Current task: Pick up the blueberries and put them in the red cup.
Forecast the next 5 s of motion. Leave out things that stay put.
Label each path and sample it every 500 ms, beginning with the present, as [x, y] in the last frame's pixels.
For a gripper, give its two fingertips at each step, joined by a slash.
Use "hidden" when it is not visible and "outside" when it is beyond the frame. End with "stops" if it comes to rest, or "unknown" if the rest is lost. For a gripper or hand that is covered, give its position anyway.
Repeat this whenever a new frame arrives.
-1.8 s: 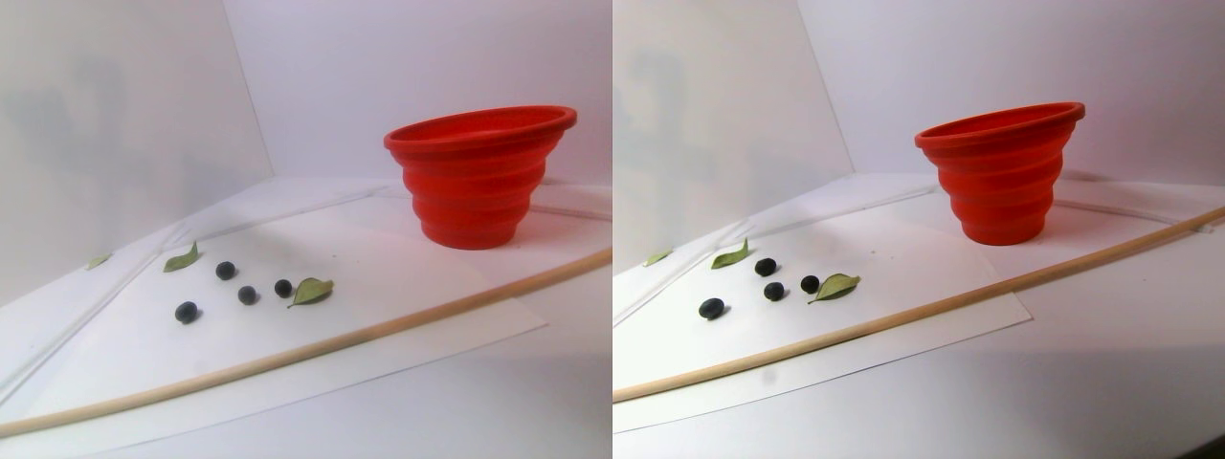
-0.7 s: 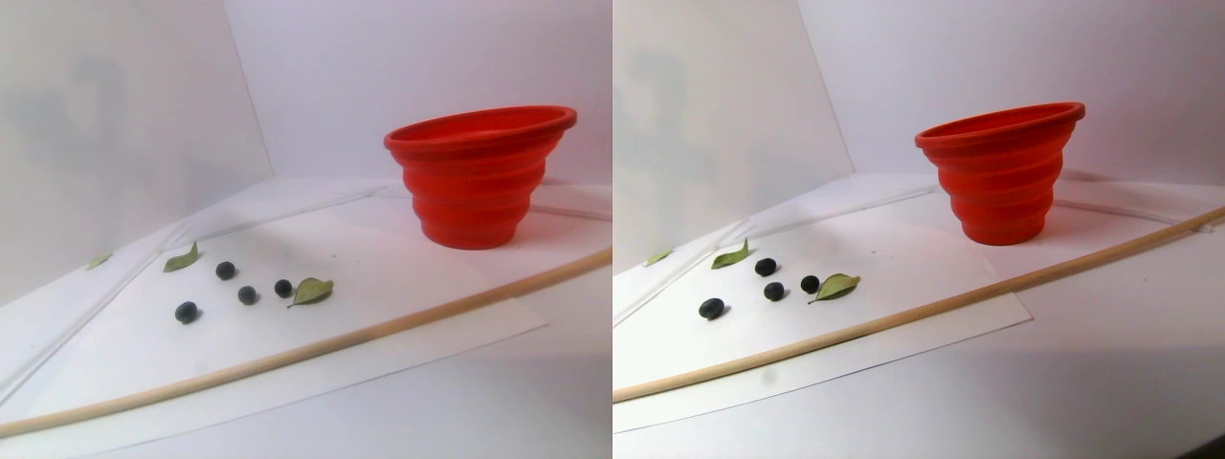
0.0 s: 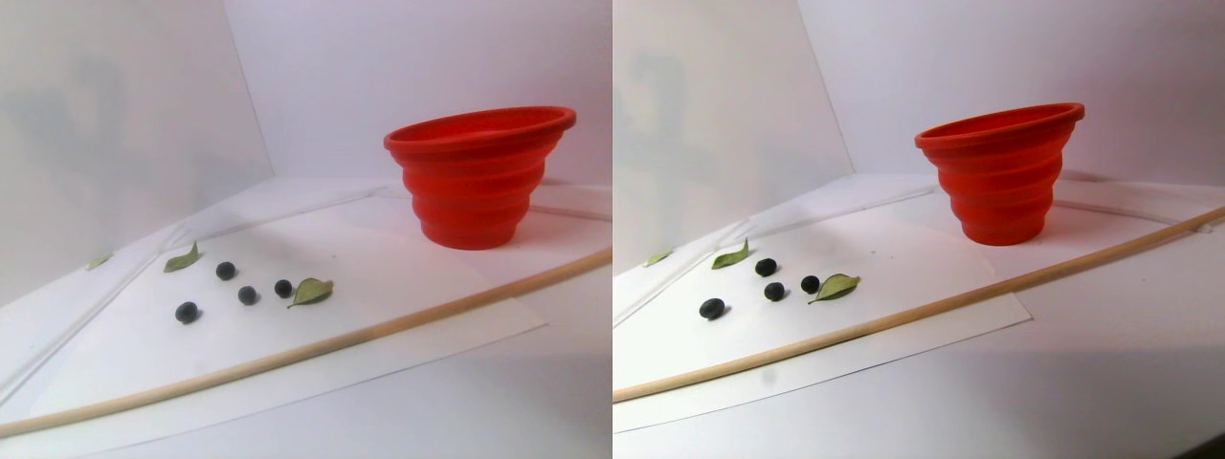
black gripper with pink fingertips: outside outside outside outside outside [180, 8]/[243, 13] [187, 39]/[249, 43] [204, 82]/[260, 83] [224, 119]/[270, 114] [235, 155]/[275, 146] [237, 195]/[274, 182]

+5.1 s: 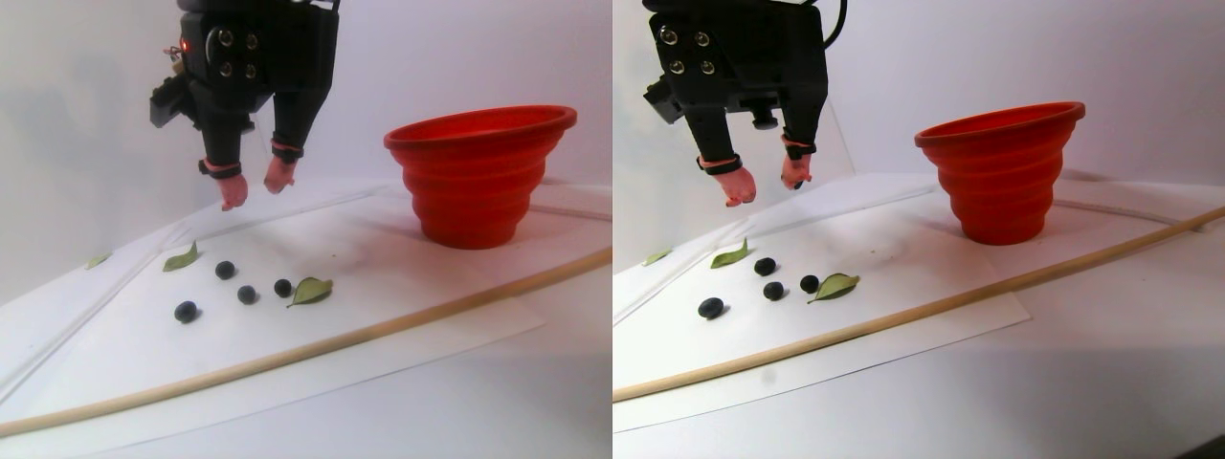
blueberry: [283, 289] [283, 289] [283, 289] [283, 289] [283, 289] [283, 289] [283, 289] [283, 289] [281, 289] [282, 273] [283, 257]
black gripper with pink fingertips: [237, 203]/[274, 189] [250, 239]/[285, 220] [263, 268]/[295, 244] [269, 273]/[300, 249] [269, 284]/[299, 258] [269, 296]/[299, 268] [262, 302]/[293, 272] [264, 310]/[291, 279] [270, 306]/[289, 281] [269, 288]/[289, 266] [269, 270]/[289, 251]

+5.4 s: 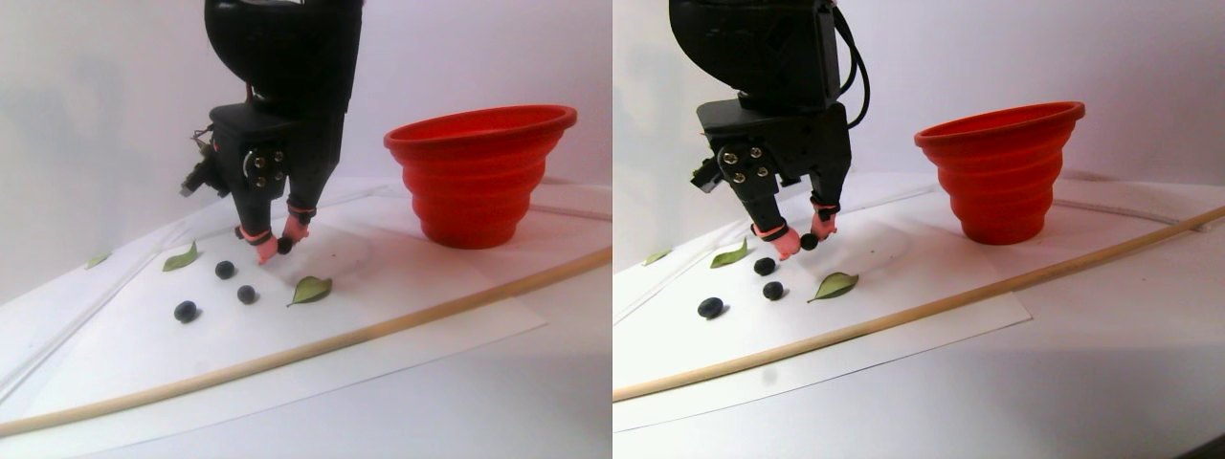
blueberry: [283, 245] [296, 218] [311, 185] [327, 149] [354, 122] [391, 113] [429, 103] hidden hidden hidden hidden
black gripper with pink fingertips: [268, 256]/[289, 239] [279, 229]/[302, 214] [294, 195]/[317, 181] [311, 159]/[336, 145] [337, 132]/[363, 119] [374, 122]/[401, 109] [411, 113]/[438, 99] [404, 119]/[438, 103] [367, 119]/[403, 105] [312, 122]/[346, 113] [270, 136]/[304, 128]

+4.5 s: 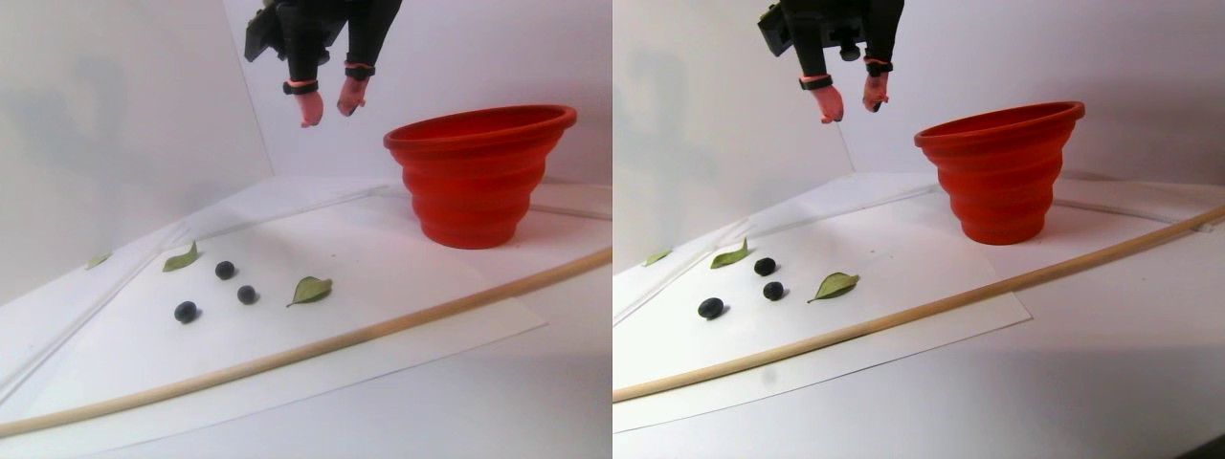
black gripper with pink fingertips: [312, 122]/[346, 113] [270, 136]/[304, 128] [237, 153]/[274, 143] [225, 188]/[262, 175] [212, 222]/[250, 207] [209, 251]/[246, 232] [220, 270]/[254, 248] [226, 287]/[258, 263] [225, 299]/[258, 273] [226, 305]/[258, 279] [230, 307]/[260, 283]

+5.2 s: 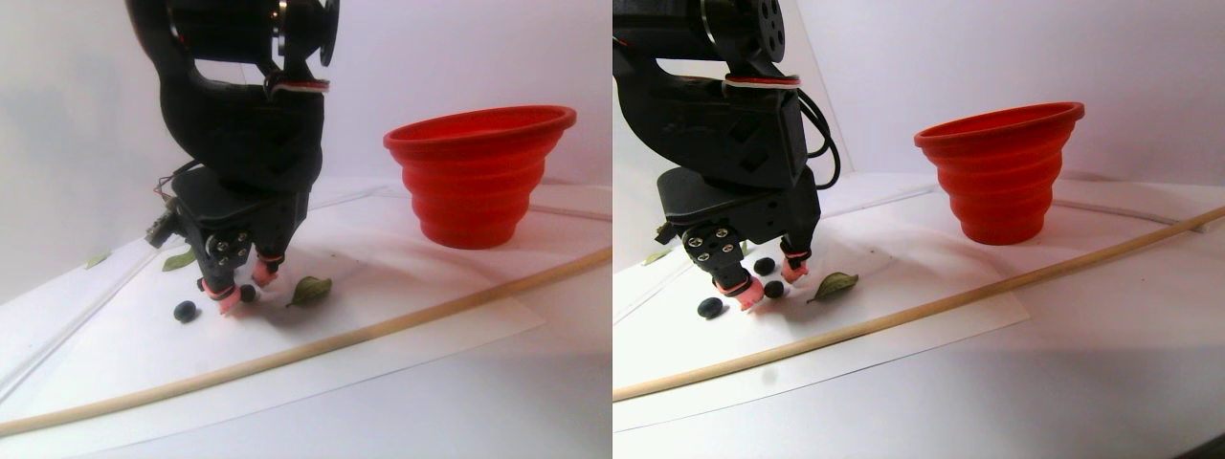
blueberry: [247, 295] [249, 295] [249, 285] [251, 260] [255, 243] [275, 212] [295, 182] [326, 156] [357, 132] [393, 111] [425, 96]
black gripper with pink fingertips: [232, 308]/[260, 285] [235, 312]/[258, 289] [235, 300]/[258, 279] [233, 273]/[260, 254] [239, 256]/[264, 241] [259, 225]/[285, 210] [279, 193]/[306, 180] [309, 167]/[337, 154] [340, 142]/[369, 130] [376, 122]/[405, 109] [408, 109]/[438, 94]

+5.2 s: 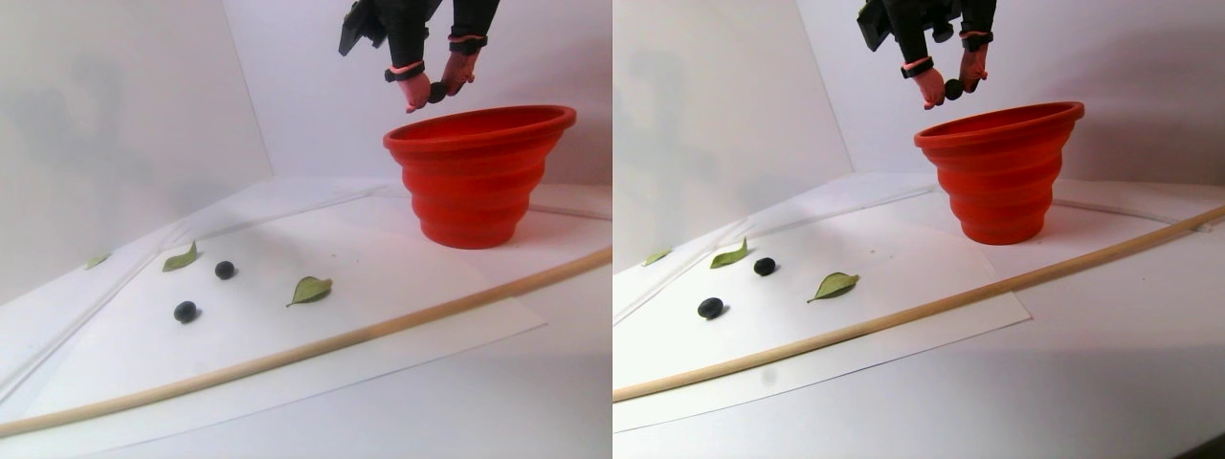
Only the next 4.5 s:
black gripper with pink fingertips: [419, 105]/[450, 90] [394, 113]/[429, 96] [352, 118]/[385, 104] [306, 131]/[340, 120] [264, 148]/[299, 138] [234, 168]/[271, 159] [212, 190]/[249, 179] [199, 220]/[241, 207] [196, 229]/[237, 214] [198, 244]/[234, 227]

